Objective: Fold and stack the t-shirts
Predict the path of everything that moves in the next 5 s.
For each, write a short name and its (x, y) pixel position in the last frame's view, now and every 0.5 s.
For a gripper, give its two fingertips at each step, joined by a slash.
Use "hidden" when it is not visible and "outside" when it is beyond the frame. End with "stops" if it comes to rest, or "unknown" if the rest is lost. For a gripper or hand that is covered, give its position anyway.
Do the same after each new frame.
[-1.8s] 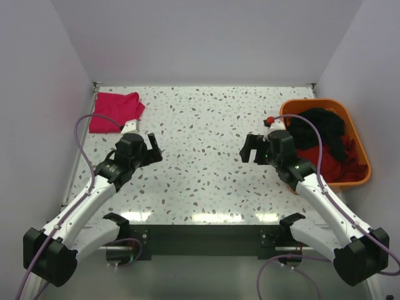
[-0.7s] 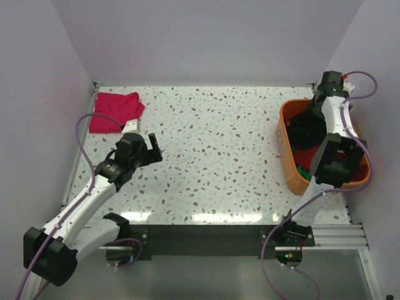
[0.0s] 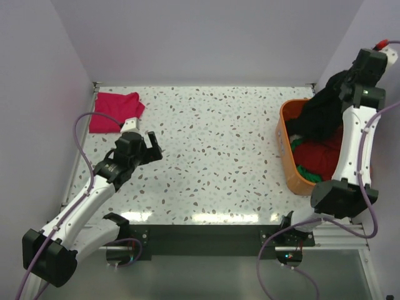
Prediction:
black t-shirt: (323, 112) (227, 105) (189, 137) (189, 154) (189, 154) (189, 154) (184, 152) (188, 140) (193, 142) (189, 157) (192, 159)
robot's left gripper: (139, 154)/(160, 149) (137, 155)/(158, 148) (125, 160)/(145, 147) (118, 179)/(134, 164) (119, 174)/(131, 159) (133, 152)/(133, 152) (133, 141)/(133, 141) (96, 110)/(96, 110) (114, 143)/(114, 143) (121, 167)/(121, 167) (120, 166)/(120, 166)
robot's right gripper: (345, 87)/(346, 87) (236, 54)/(237, 54) (237, 117)/(258, 119) (216, 160)/(236, 156) (195, 167)/(213, 165) (202, 164)/(206, 164) (211, 147)/(211, 147) (256, 102)/(256, 102) (246, 158)/(247, 158) (238, 175)/(255, 178) (195, 125)/(213, 117)

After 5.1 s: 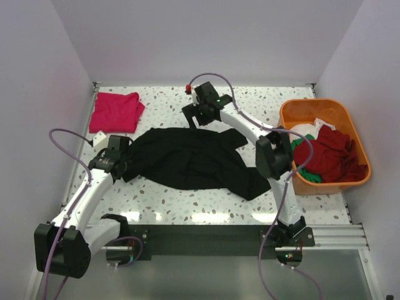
black t-shirt: (193, 160) (193, 160) (188, 135) (183, 115) (193, 135) (203, 146) (206, 148) (207, 148) (203, 147) (200, 145) (200, 145)
robot's left gripper: (120, 166)/(120, 166) (120, 166)/(120, 166) (101, 126)/(101, 126) (29, 103)/(29, 103) (75, 70)/(75, 69) (104, 129)/(122, 115) (132, 115)/(151, 106) (147, 133)/(165, 127) (143, 168)/(162, 161) (179, 182)/(199, 178) (173, 161)/(195, 156)
robot's right gripper: (192, 128)/(207, 120) (201, 135)/(201, 134) (223, 86)/(223, 86) (283, 81)/(283, 81) (256, 49)/(256, 49) (220, 111)/(239, 105) (218, 150)/(238, 147) (229, 163)/(249, 164) (225, 143)/(244, 143) (214, 126)/(232, 122) (221, 122)/(241, 119)

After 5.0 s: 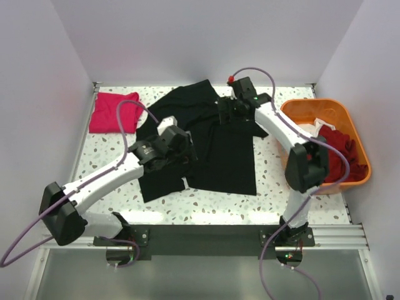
robot's left gripper: (173, 161)/(195, 155) (155, 140)/(174, 133) (156, 148)/(174, 142) (161, 160)/(179, 153) (159, 145)/(179, 137) (157, 140)/(175, 134) (150, 130)/(168, 124) (148, 133)/(166, 127) (150, 130)/(168, 124) (159, 110)/(177, 107) (159, 109)/(176, 106)
robot's right gripper: (221, 122)/(241, 119) (222, 128)/(242, 130) (222, 120)/(240, 122) (223, 108)/(240, 108) (226, 104)/(245, 102) (226, 134)/(245, 133) (235, 149)/(255, 149) (242, 158)/(263, 159) (239, 129)/(260, 130) (235, 122)/(254, 122) (234, 110)/(252, 110)

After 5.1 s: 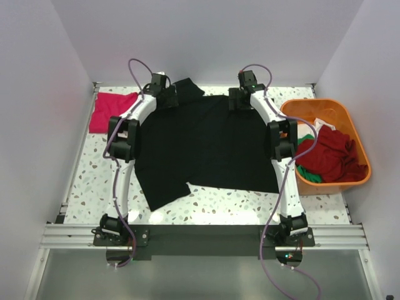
black t-shirt: (203, 142) (203, 142) (203, 142) (203, 142) (204, 141) (204, 141) (204, 141) (204, 141) (204, 137) (203, 130) (202, 126)
robot's left gripper: (158, 107)/(175, 104) (150, 99)/(170, 95) (139, 183)/(162, 180) (144, 209)/(162, 204) (153, 204)/(154, 204) (150, 201)/(151, 201) (151, 200)/(151, 199) (154, 192)/(154, 192) (161, 167)/(161, 167) (161, 134)/(161, 134) (161, 116)/(161, 115)
robot's right gripper: (234, 110)/(252, 109) (233, 106)/(253, 103) (233, 147)/(254, 146) (236, 146)/(257, 146) (243, 159)/(264, 162) (250, 175)/(271, 183) (252, 183)/(269, 191) (259, 183)/(260, 184) (259, 169)/(259, 169) (256, 150)/(256, 150) (260, 137)/(260, 137)

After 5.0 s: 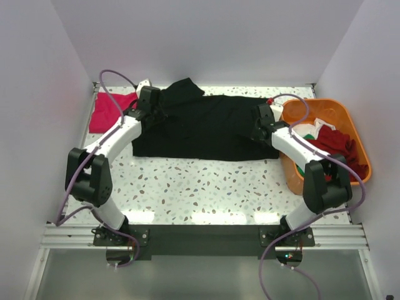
black t-shirt: (202, 126) (202, 126) (202, 126) (202, 129) (201, 147) (199, 168) (199, 172) stops
robot's left gripper: (160, 116)/(161, 116) (152, 117)/(168, 111) (153, 125)/(171, 118) (157, 144)/(174, 137) (150, 177)/(168, 168) (143, 200)/(161, 187) (138, 155)/(159, 144) (154, 114)/(173, 109) (163, 116)/(173, 114) (168, 116)/(168, 116) (167, 114)/(167, 114)
robot's right gripper: (260, 138)/(260, 138) (256, 131)/(262, 133) (236, 134)/(255, 136) (225, 144)/(244, 144) (225, 171)/(245, 170) (226, 191)/(246, 190) (221, 171)/(243, 171) (231, 155)/(252, 158) (233, 156)/(254, 159) (237, 156)/(258, 159) (238, 137)/(258, 141)

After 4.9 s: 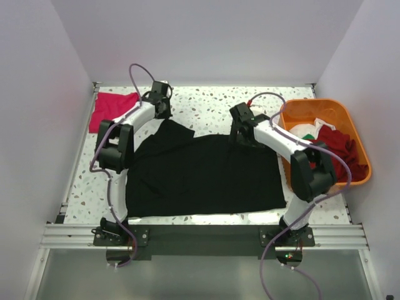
black t-shirt: (199, 173) (199, 173) (200, 173) (200, 173) (202, 175) (202, 182) (202, 186) (202, 187) (202, 187) (202, 185) (192, 184)
robot's left gripper: (167, 116)/(167, 116) (167, 116)/(167, 116) (166, 118)/(166, 118) (164, 120)/(164, 120) (162, 129)/(162, 129) (151, 154)/(151, 154) (143, 177)/(143, 177) (130, 196)/(147, 188) (144, 174)/(164, 165) (154, 165)/(172, 157) (143, 160)/(160, 150)
robot's right gripper: (237, 141)/(258, 145) (247, 134)/(262, 138) (249, 136)/(260, 139) (255, 138)/(255, 138) (256, 145)/(256, 145) (256, 158)/(256, 158) (261, 166)/(261, 166) (259, 186)/(265, 187) (236, 160)/(258, 163) (227, 158)/(247, 160) (247, 170)/(268, 175)

